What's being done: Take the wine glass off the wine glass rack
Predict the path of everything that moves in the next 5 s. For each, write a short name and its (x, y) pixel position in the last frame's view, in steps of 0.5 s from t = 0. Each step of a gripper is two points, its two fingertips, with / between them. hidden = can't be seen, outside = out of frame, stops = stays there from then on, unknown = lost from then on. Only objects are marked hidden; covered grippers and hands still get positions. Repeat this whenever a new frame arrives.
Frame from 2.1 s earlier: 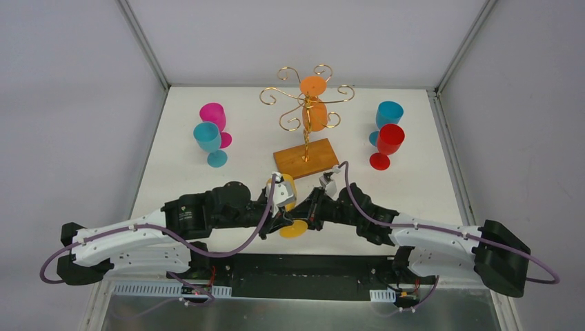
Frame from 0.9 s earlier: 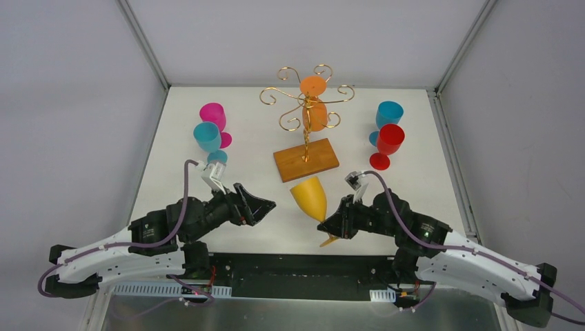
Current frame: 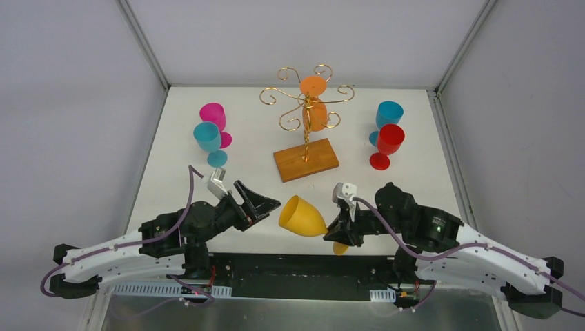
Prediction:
yellow wine glass: (310, 221) (306, 226) (304, 227) (299, 225) (284, 204) (260, 189) (233, 181) (207, 173) (205, 165) stops
robot's left gripper: (268, 211)/(280, 203) (279, 220)/(287, 215) (282, 220)/(282, 220) (280, 221)/(280, 221) (263, 197)/(263, 197) (231, 169)/(231, 169) (208, 170)/(208, 170) (187, 168)/(187, 168) (186, 160)/(186, 160) stops
robot's right gripper: (323, 237)/(324, 234) (319, 238)/(319, 235) (319, 240)/(320, 237) (319, 235)/(321, 223) (324, 226)/(328, 212) (325, 225)/(329, 212) (326, 216)/(335, 201) (328, 204)/(343, 190) (332, 204)/(347, 190) stops

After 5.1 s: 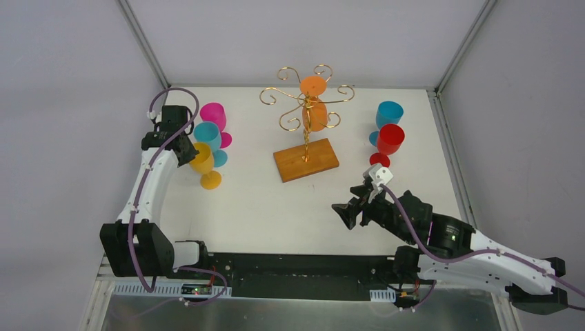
robot's left gripper: (187, 159)/(187, 159) (185, 161)/(189, 159) (181, 159)/(189, 155) (194, 156)/(202, 151) (231, 160)/(241, 158) (261, 154)/(270, 152) (285, 145)/(293, 142) (303, 142)/(311, 139) (313, 140)/(316, 139) (315, 139)/(318, 138) (309, 141)/(313, 140)
robot's right gripper: (332, 204)/(349, 189) (332, 204)/(350, 189) (334, 195)/(354, 180) (342, 178)/(367, 167) (350, 157)/(375, 153) (355, 118)/(377, 124) (358, 94)/(374, 104) (348, 85)/(356, 92) (352, 85)/(355, 88) (353, 86)/(353, 86) (354, 90)/(354, 90)

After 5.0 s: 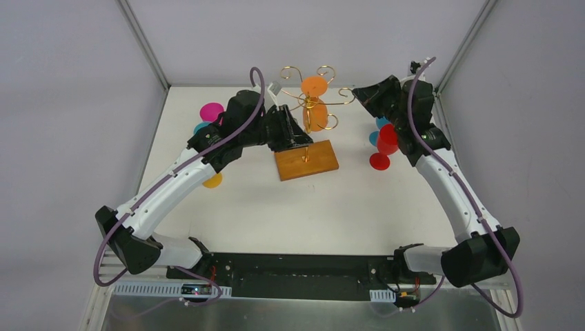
orange wine glass: (315, 107) (319, 110) (316, 113) (313, 119) stops
gold wire glass rack with wooden base: (307, 131) (307, 132) (303, 135) (298, 140) stops
robot's left gripper: (308, 141)/(312, 139) (286, 136)/(290, 134) (277, 136)/(281, 134) (270, 137)/(273, 135) (264, 137)/(268, 135) (261, 142)/(266, 140) (257, 144)/(263, 142) (252, 161)/(259, 159) (249, 174)/(257, 173) (248, 181)/(256, 181) (246, 182)/(254, 181)
robot's right gripper: (354, 91)/(354, 91) (355, 99)/(355, 99) (348, 108)/(348, 108) (338, 119)/(338, 119) (331, 126)/(331, 126) (335, 128)/(336, 129) (341, 130)/(349, 134) (353, 104)/(365, 108) (329, 104)/(341, 109) (322, 104)/(332, 111) (319, 102)/(326, 109)

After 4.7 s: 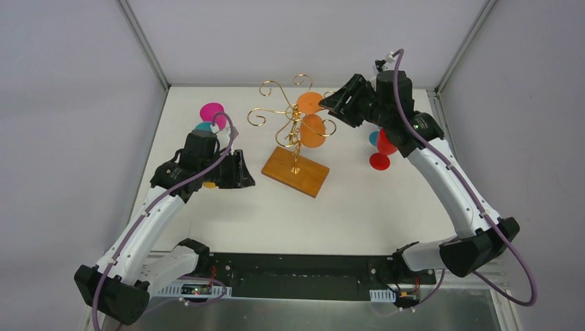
robot's right gripper: (321, 102)/(329, 110) (317, 102)/(324, 109) (314, 104)/(319, 111) (311, 107)/(314, 110) (310, 108)/(314, 113) (315, 113)/(319, 118) (326, 111)/(331, 117) (331, 82)/(339, 86) (322, 72)/(330, 75) (316, 75)/(322, 77) (313, 81)/(318, 82)

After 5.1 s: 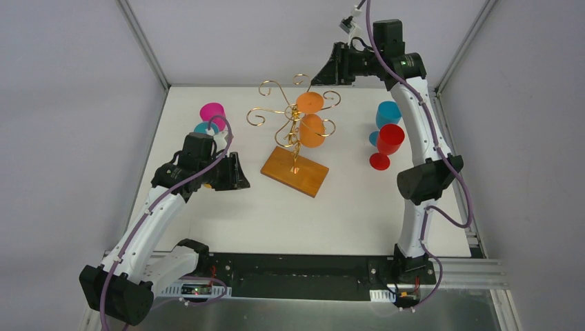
robot's right gripper: (312, 83)/(318, 83) (311, 90)/(315, 89) (310, 92)/(314, 91) (307, 92)/(308, 92) (306, 83)/(304, 84) (312, 79)/(310, 80) (323, 67)/(324, 67) (330, 83)/(336, 85) (334, 87)/(340, 91) (335, 93)/(341, 98) (333, 95)/(334, 97)

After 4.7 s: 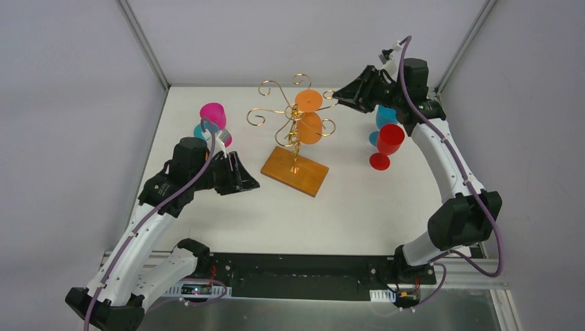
orange wine glass: (309, 119) (309, 119) (316, 122) (322, 124) (325, 125) (325, 126) (325, 130) (323, 134) (325, 135) (330, 135) (334, 136)
gold wire glass rack with wooden base: (294, 142) (294, 142) (299, 143) (304, 141) (305, 141) (306, 141) (307, 142) (308, 142) (310, 141) (313, 141) (317, 141)
robot's left gripper: (253, 185)/(259, 184) (255, 183)/(261, 181) (259, 177)/(264, 175) (277, 164)/(281, 161) (293, 147)/(297, 144) (298, 138)/(300, 137) (286, 128)/(288, 126) (280, 119)/(282, 118) (268, 123)/(271, 121) (263, 140)/(266, 138) (256, 150)/(260, 149)
robot's right gripper: (334, 95)/(338, 99) (334, 96)/(334, 96) (341, 103)/(341, 103) (349, 105)/(349, 105) (349, 105)/(349, 105) (350, 107)/(350, 107) (347, 114)/(347, 114) (348, 114)/(348, 114) (352, 115)/(352, 115) (357, 115)/(357, 120) (363, 120)/(366, 128)

